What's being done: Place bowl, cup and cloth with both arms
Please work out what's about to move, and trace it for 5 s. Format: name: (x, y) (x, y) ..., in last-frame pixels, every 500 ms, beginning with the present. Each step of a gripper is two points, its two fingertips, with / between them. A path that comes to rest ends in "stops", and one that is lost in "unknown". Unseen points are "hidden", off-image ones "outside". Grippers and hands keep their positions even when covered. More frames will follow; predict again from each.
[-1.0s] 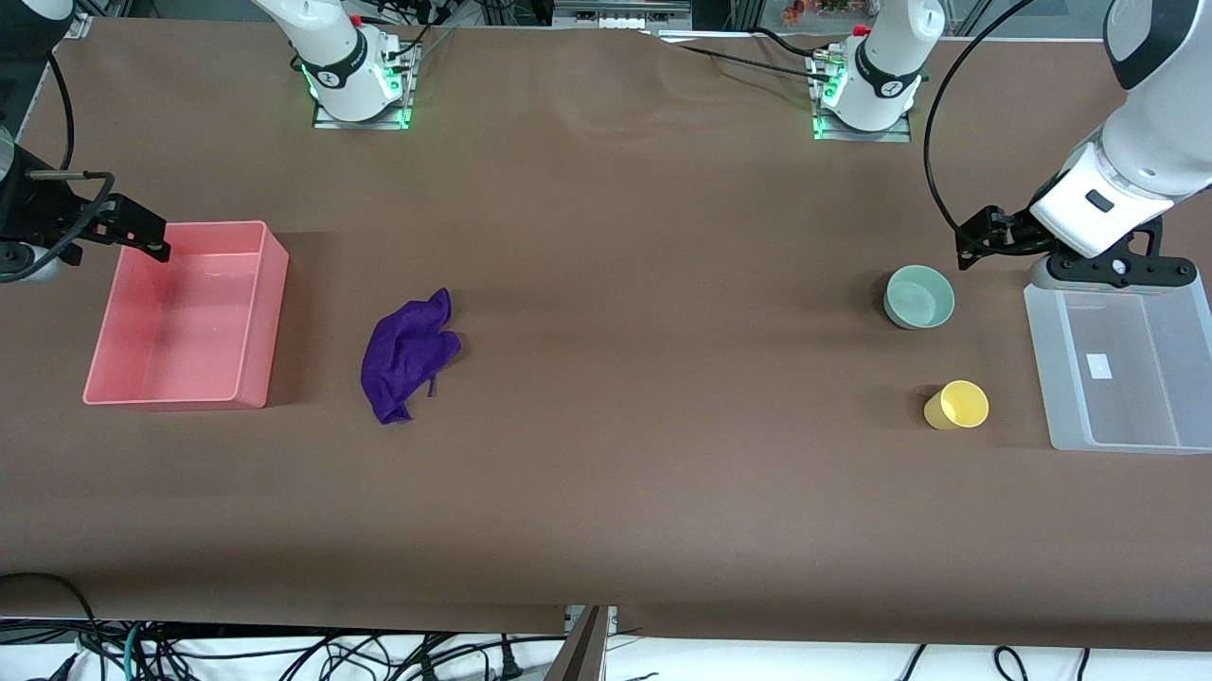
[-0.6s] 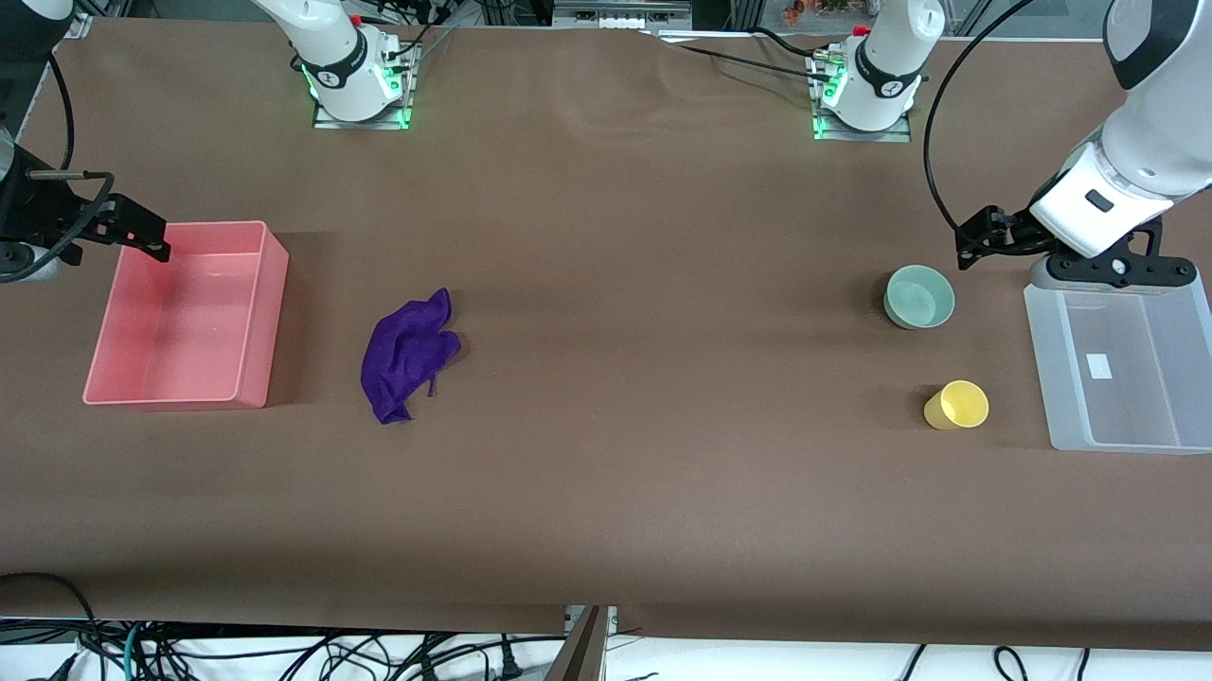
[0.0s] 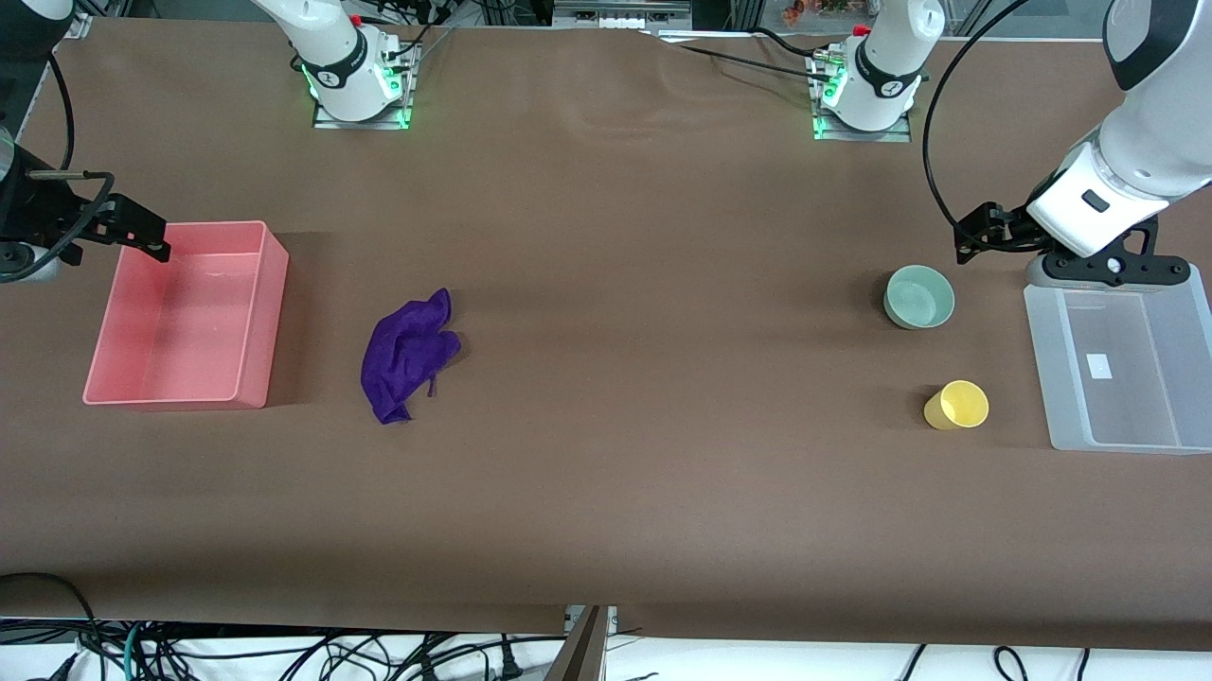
purple cloth: (409, 354) (409, 354) (409, 354) (409, 354) (409, 354) (409, 354) (409, 354) (382, 351) (238, 300) (175, 285) (209, 311)
green bowl: (918, 297) (918, 297) (918, 297) (918, 297) (919, 297) (924, 295) (989, 285) (1116, 295) (1119, 334) (1104, 354) (1104, 354)
robot's left gripper: (962, 256)/(1036, 260) (956, 231)/(1028, 235) (955, 244)/(1020, 250) (944, 283)/(998, 299) (928, 296)/(965, 308) (946, 306)/(950, 307) (1013, 291)/(1015, 291) (1152, 311)/(1155, 312) (1140, 353)/(1142, 353) (1136, 356)/(1165, 368) (1083, 368)/(1139, 389)
robot's right gripper: (83, 258)/(164, 255) (90, 260)/(170, 257) (126, 274)/(201, 269) (288, 335)/(347, 322) (342, 345)/(392, 333) (380, 351)/(428, 343) (407, 355)/(433, 350) (366, 345)/(373, 344) (198, 289)/(205, 287) (143, 277)/(150, 275) (119, 296)/(156, 281)

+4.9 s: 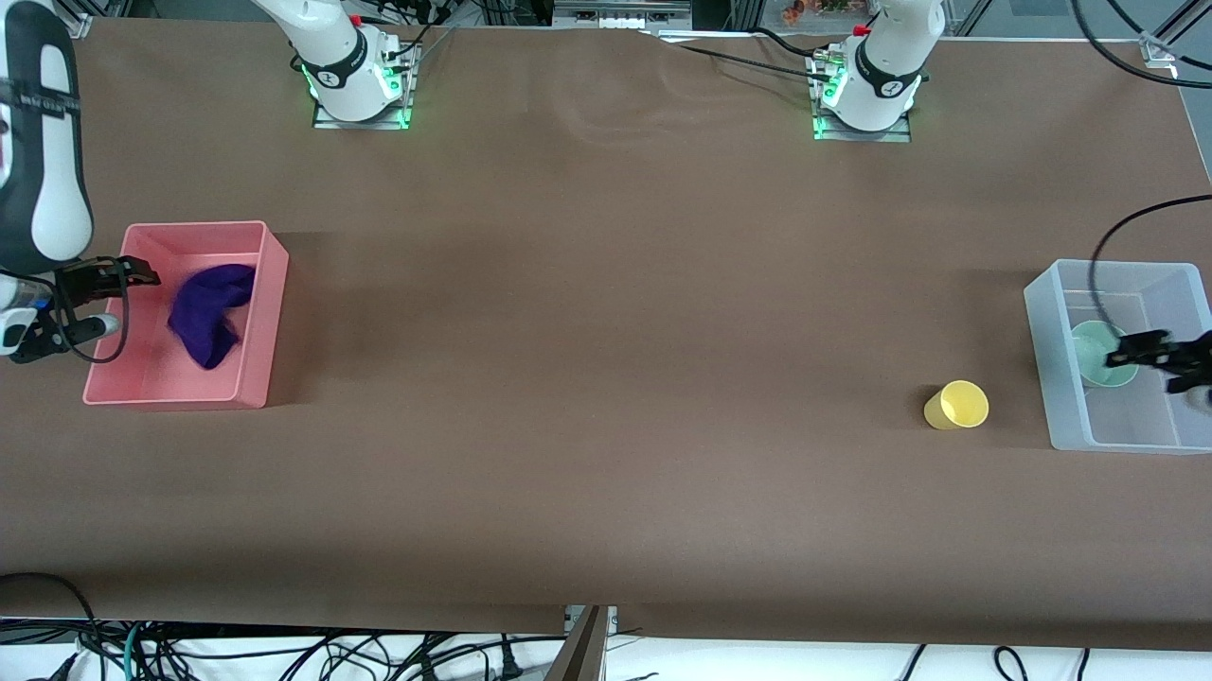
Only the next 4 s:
yellow cup: (956, 405) (956, 405) (989, 390) (1023, 375) (1076, 349) (1120, 327) (1104, 338) stops
robot's left gripper: (1105, 362)/(1162, 384) (984, 393)/(1033, 408) (961, 407)/(982, 414) (986, 407)/(988, 408) (1122, 352)/(1124, 353) (1136, 336)/(1138, 337) (1135, 331)/(1170, 348) (1083, 282)/(1150, 310) (1003, 265)/(1077, 289)
robot's right gripper: (126, 291)/(156, 279) (122, 281)/(190, 259) (54, 255)/(141, 233) (73, 235)/(156, 222) stops

